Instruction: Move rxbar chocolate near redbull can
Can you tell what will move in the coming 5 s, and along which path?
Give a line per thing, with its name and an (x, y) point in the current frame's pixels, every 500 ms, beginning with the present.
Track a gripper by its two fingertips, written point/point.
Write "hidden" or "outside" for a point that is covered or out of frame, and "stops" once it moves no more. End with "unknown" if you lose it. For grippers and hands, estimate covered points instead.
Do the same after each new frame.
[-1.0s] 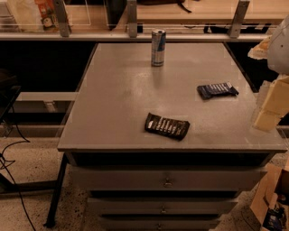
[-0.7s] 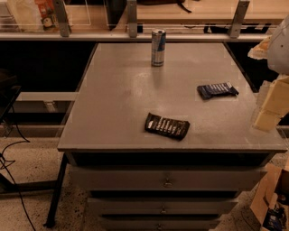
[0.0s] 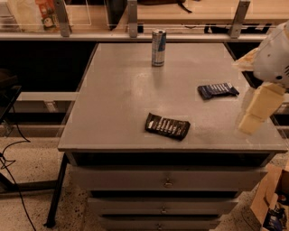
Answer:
black chocolate RXBAR: (167, 126) (167, 126) (167, 126) (167, 126) (167, 126) (167, 126) (167, 126) (167, 126) (168, 123) (169, 119) (172, 100)
robot gripper: (233, 65)/(238, 134) (202, 79)/(205, 142) (172, 92)/(171, 149) (165, 96)/(160, 150) (163, 96)/(156, 149) (161, 104)/(156, 147) (159, 109)/(157, 139) (160, 111)/(158, 134) (162, 113)/(160, 127) (163, 109)/(161, 123) (166, 90)/(163, 104)

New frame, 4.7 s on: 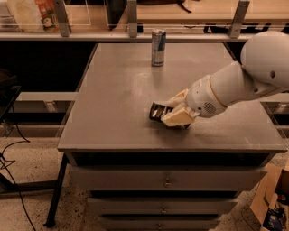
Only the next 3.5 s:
black chocolate RXBAR: (170, 115) (172, 92) (177, 71) (188, 59) (191, 55) (188, 56) (183, 59) (179, 66)
robot gripper: (165, 105)/(163, 120) (167, 82)/(164, 97) (172, 61)/(168, 75) (181, 50)/(178, 62) (184, 47)/(181, 58) (182, 49)/(179, 58) (178, 51)/(174, 61) (172, 56)/(169, 66)

